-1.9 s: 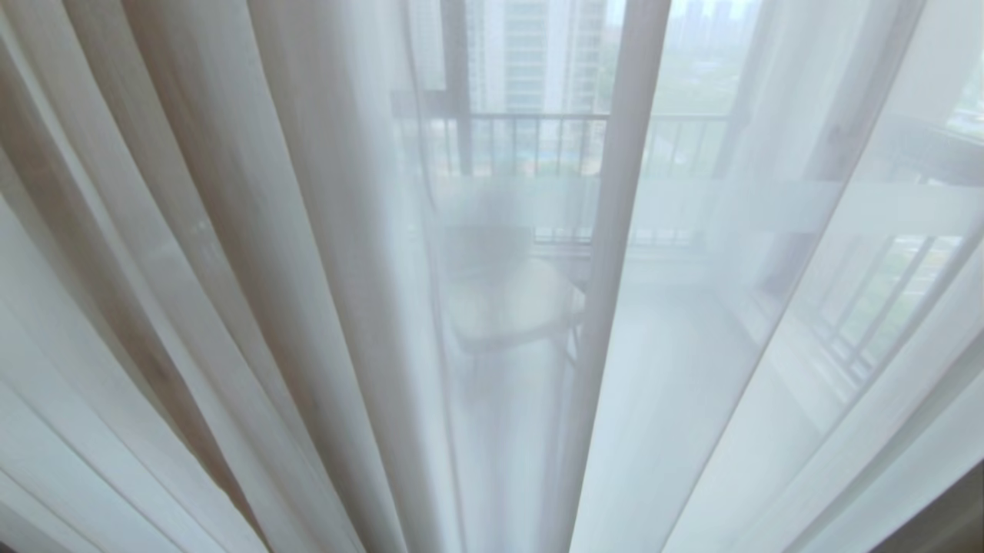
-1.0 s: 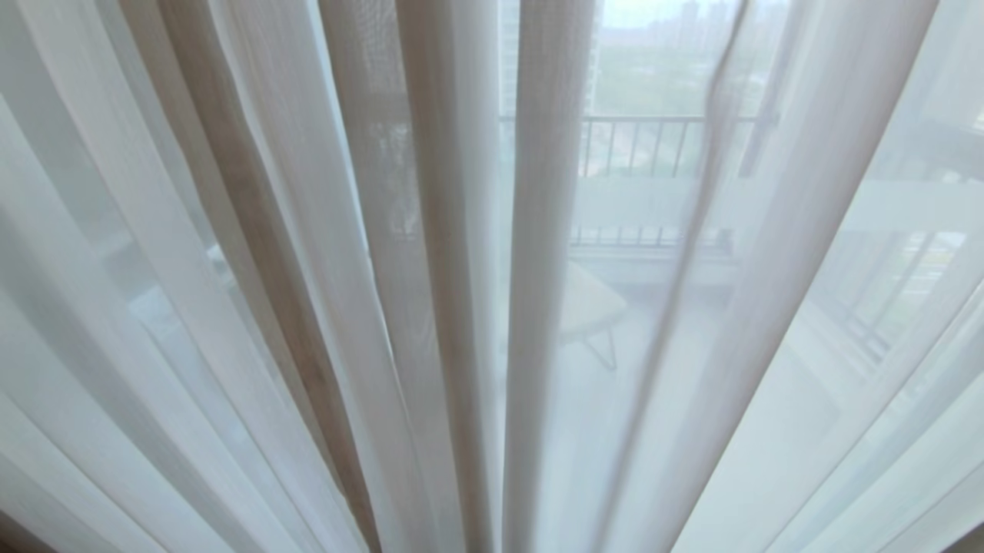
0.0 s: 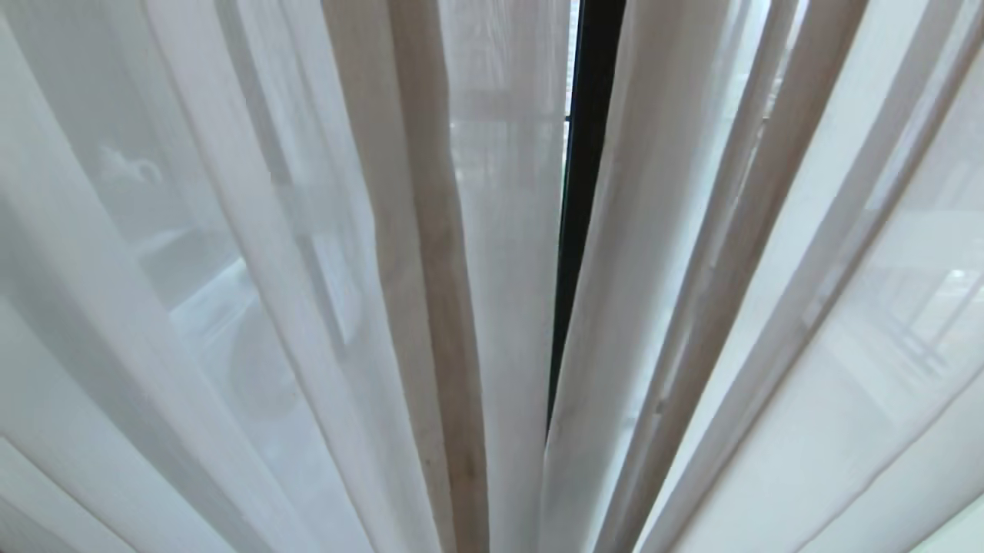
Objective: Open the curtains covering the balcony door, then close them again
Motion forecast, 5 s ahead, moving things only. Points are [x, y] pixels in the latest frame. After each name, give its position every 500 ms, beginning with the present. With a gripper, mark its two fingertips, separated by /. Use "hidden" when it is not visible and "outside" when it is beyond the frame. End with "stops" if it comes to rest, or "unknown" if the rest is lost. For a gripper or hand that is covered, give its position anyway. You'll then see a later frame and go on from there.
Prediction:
gray-brown blackout curtain: hidden hidden [22, 531] [37, 516] [51, 488] [68, 463] [89, 392] [104, 356] stops

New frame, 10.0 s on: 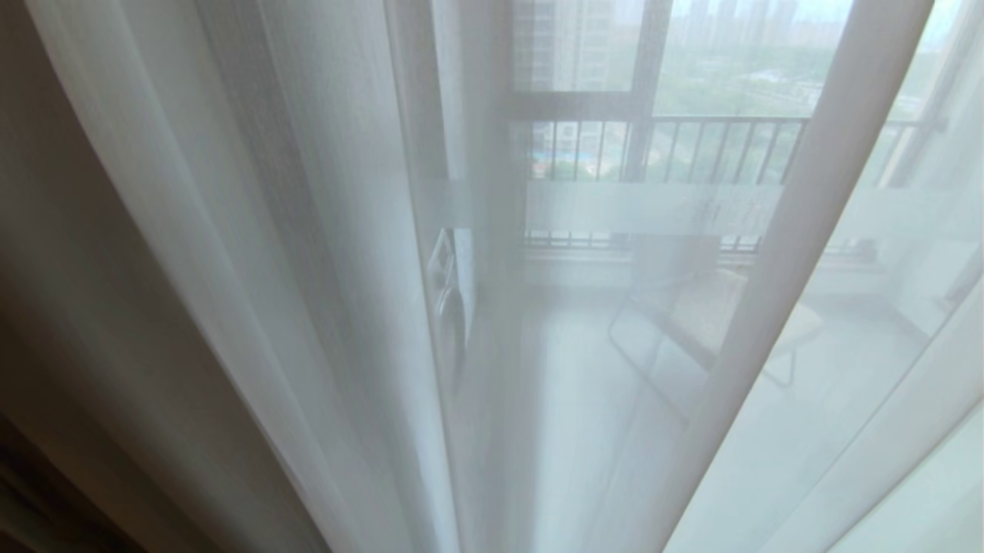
gray-brown blackout curtain: [105, 353] [105, 353] [105, 353] [105, 353] [105, 354] [105, 356] [109, 361] [127, 344] [138, 334] [123, 347] [108, 360]
robot's left gripper: outside outside outside outside outside outside [78, 113]/[82, 114] [150, 140]/[153, 140] [212, 156]/[213, 157] [198, 141]/[200, 141] [124, 110]/[129, 109]

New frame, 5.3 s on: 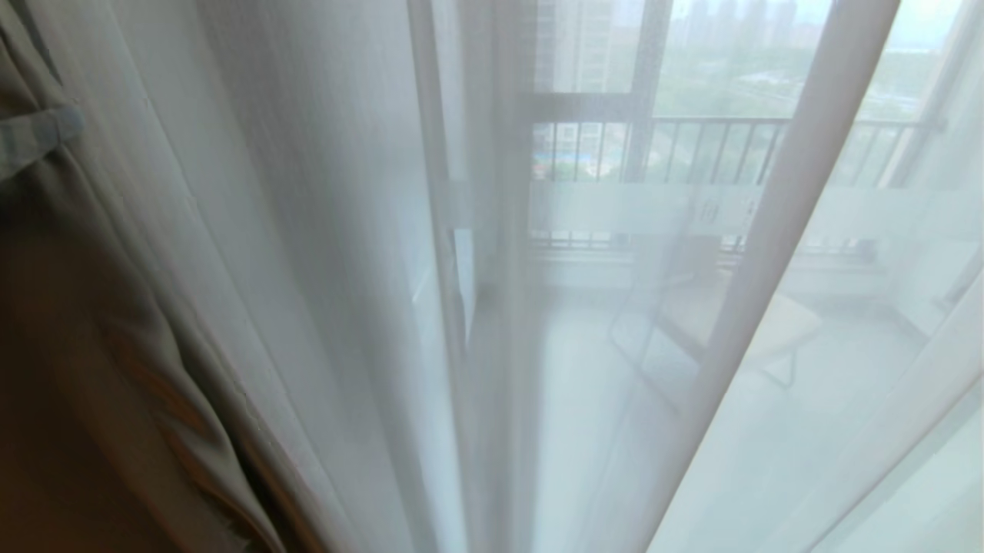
gray-brown blackout curtain: [98, 369] [100, 372] [101, 376] [163, 330] [234, 276] [335, 268] [461, 267] [487, 276] stops
robot's left gripper: [84, 109]/[89, 108] [53, 116]/[103, 108] outside outside outside outside [86, 539]/[89, 540] outside outside stops

